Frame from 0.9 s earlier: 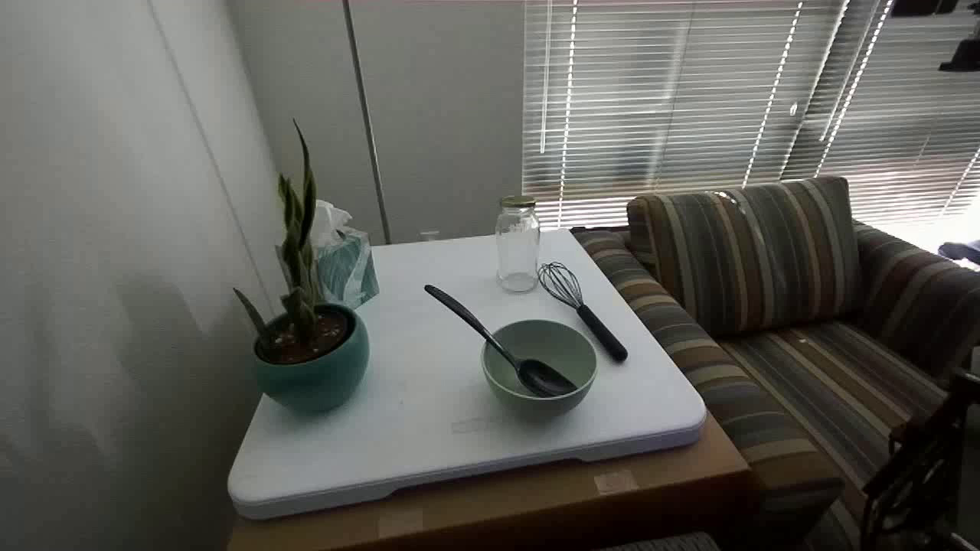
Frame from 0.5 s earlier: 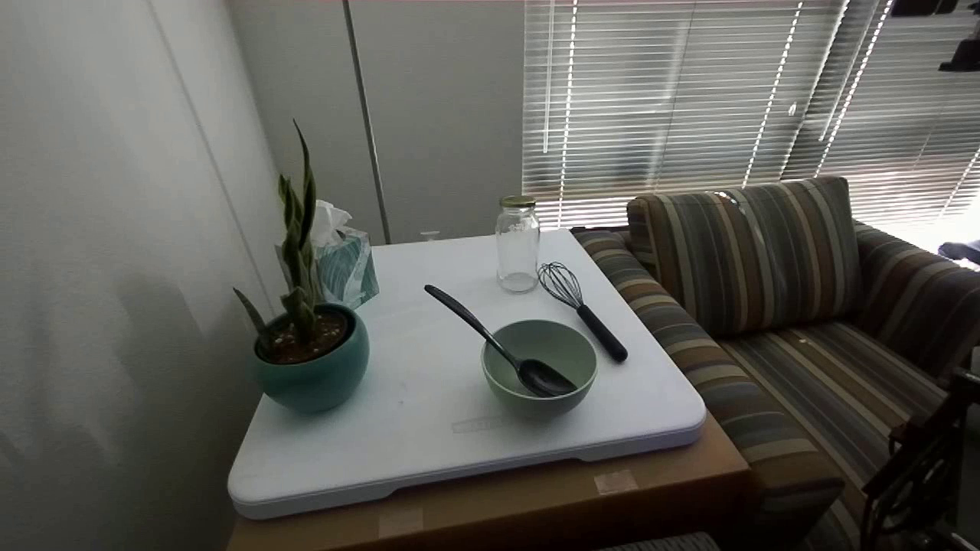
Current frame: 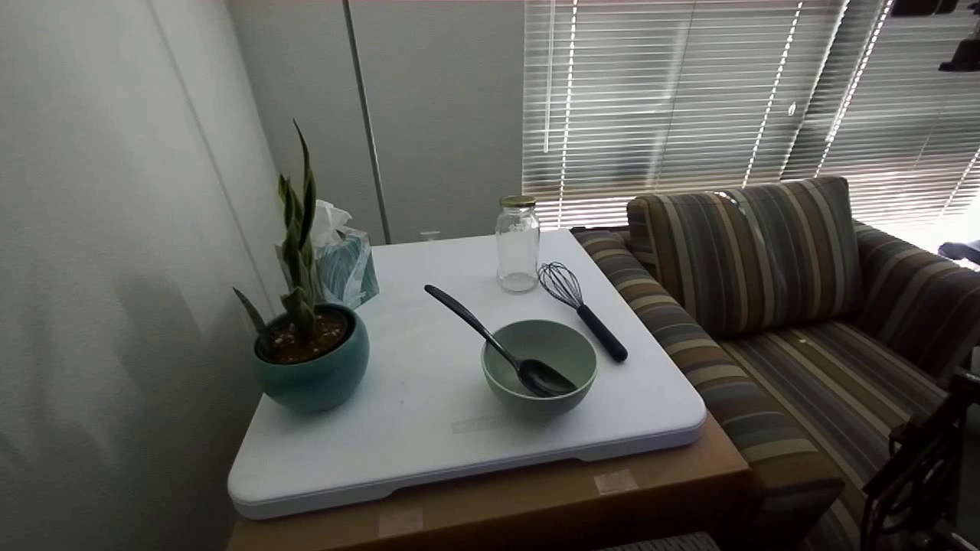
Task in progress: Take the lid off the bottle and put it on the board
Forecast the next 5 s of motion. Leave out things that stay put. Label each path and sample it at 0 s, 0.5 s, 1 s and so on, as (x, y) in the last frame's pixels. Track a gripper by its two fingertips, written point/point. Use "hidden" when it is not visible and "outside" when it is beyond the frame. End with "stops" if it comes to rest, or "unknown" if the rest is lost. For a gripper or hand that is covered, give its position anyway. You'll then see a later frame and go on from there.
gripper: (929, 10)/(909, 13) outside (745, 32)/(708, 29) (697, 82)/(658, 86) (678, 95)/(641, 93) (606, 107)/(574, 108) (563, 144)/(533, 152) (561, 143)/(528, 150) (553, 160)/(522, 169) (526, 176)/(494, 182) (532, 179)/(502, 187)

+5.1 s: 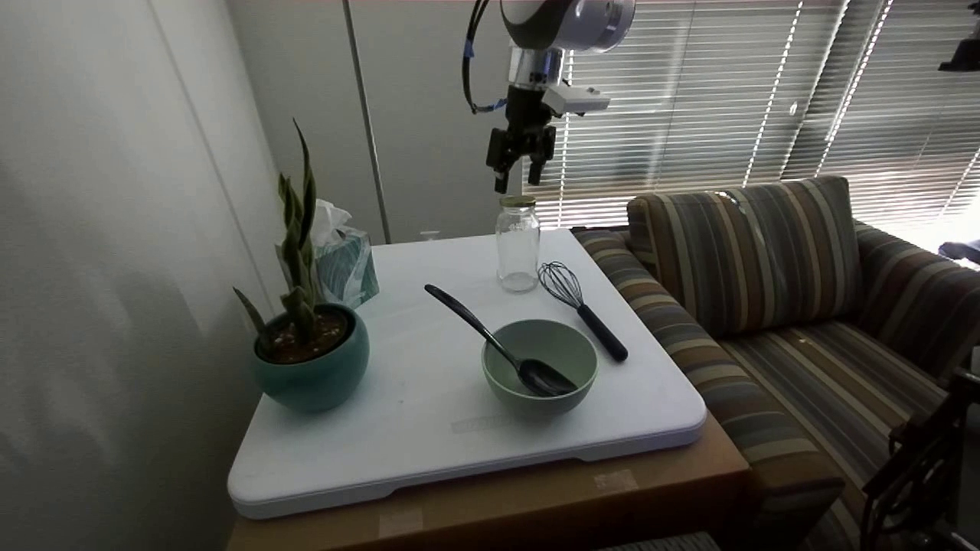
gold jar lid: (518, 201) (518, 201) (519, 201) (518, 195) (499, 205) (472, 222) (445, 240) (447, 262) (453, 285) (458, 308) (455, 318)
gripper: (533, 184)/(503, 192) (537, 197)/(508, 205) (530, 203)/(508, 210) (530, 200)/(508, 207) (510, 168)/(493, 179) (463, 173)/(447, 188) (454, 230)/(433, 252) (464, 260)/(438, 279) (470, 280)/(442, 299) (475, 304)/(447, 323) (475, 295)/(438, 318)

